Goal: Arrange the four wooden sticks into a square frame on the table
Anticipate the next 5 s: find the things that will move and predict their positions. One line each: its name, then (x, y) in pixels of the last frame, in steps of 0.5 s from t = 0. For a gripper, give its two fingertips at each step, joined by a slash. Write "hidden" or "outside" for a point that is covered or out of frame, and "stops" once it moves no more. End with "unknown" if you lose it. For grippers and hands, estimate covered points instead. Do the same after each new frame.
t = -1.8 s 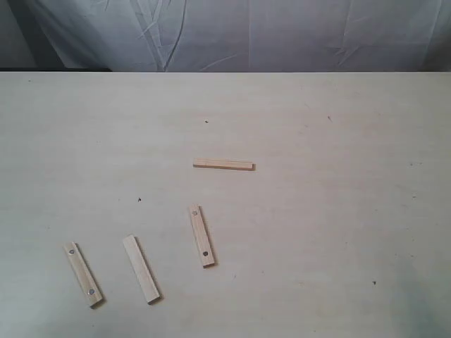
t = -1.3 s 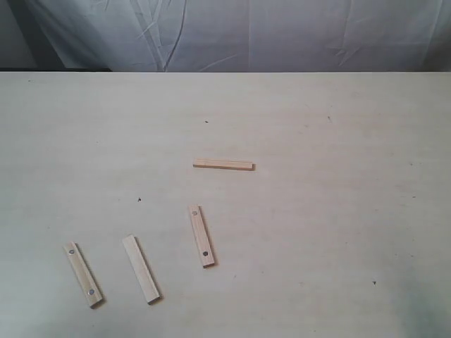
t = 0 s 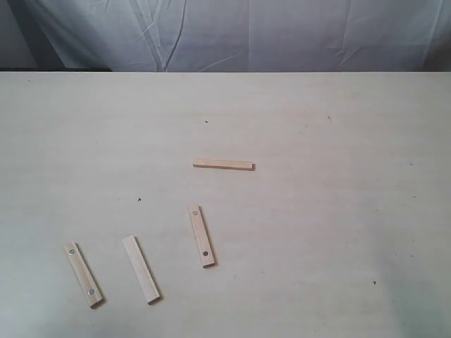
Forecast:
wooden stick with two dots: (202, 236) (202, 236) (202, 236) (202, 236) (202, 236) (202, 236) (202, 236) (202, 236) (203, 236) (205, 237) (223, 206)
robot's right gripper: outside outside outside outside (401, 158)/(401, 158) (242, 197)/(242, 197) (163, 217)/(163, 217) (174, 228)/(200, 215) (190, 231)/(216, 222) (197, 239)/(211, 234) (229, 180)/(243, 179)

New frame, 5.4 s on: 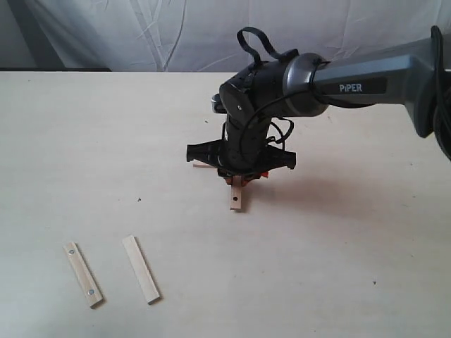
plain wooden stick: (141, 269) (141, 269) (141, 269) (141, 269) (141, 269) (152, 242) (192, 168) (202, 172) (199, 180) stops
robot's right gripper: (229, 180)/(242, 181) (237, 178)/(250, 179) (224, 168)/(254, 170) (124, 250)/(160, 234) (121, 284)/(155, 265) (135, 252)/(150, 245) (185, 168)/(198, 168) (192, 171)/(205, 172) (184, 173)/(209, 175) (151, 183)/(180, 180) (141, 207)/(142, 206)

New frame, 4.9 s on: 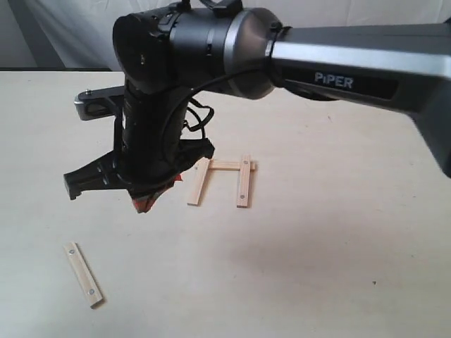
wooden stick with two dots: (83, 275) (83, 275) (83, 275) (83, 275) (83, 275) (83, 275) (83, 275) (83, 275) (83, 275) (98, 255) (124, 223)
robot's left gripper: outside outside outside outside outside outside (80, 215)/(80, 215) (66, 235)/(47, 257) (88, 246)/(63, 270) (92, 260)/(68, 280) (96, 258)/(82, 272)
robot's right gripper: (137, 208)/(138, 208) (251, 186)/(251, 186) (414, 197)/(414, 197) (405, 188)/(405, 188) (404, 188)/(404, 188) (403, 188)/(403, 188) (400, 188)/(400, 188) (392, 186)/(392, 186) stops

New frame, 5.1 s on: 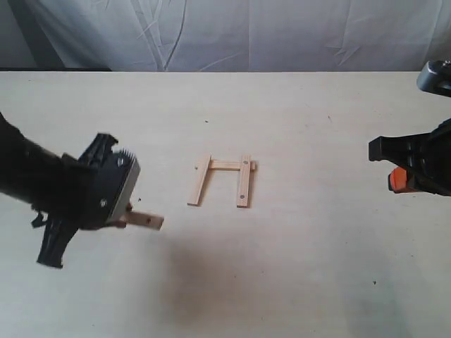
wooden stick with two dots: (129, 217) (189, 173) (217, 190) stops
robot's left gripper: (123, 221)/(114, 238) (190, 169)/(186, 183) (219, 180)/(215, 192) (223, 180)/(216, 201) (208, 162)/(208, 163) (103, 101)/(104, 101) (1, 103)/(1, 104) outside stops
robot's right gripper: (391, 185)/(392, 185) (398, 168)/(398, 168) (398, 164)/(398, 164) (396, 163)/(396, 163) (394, 156)/(394, 156) (427, 145)/(427, 145) outside outside outside outside outside

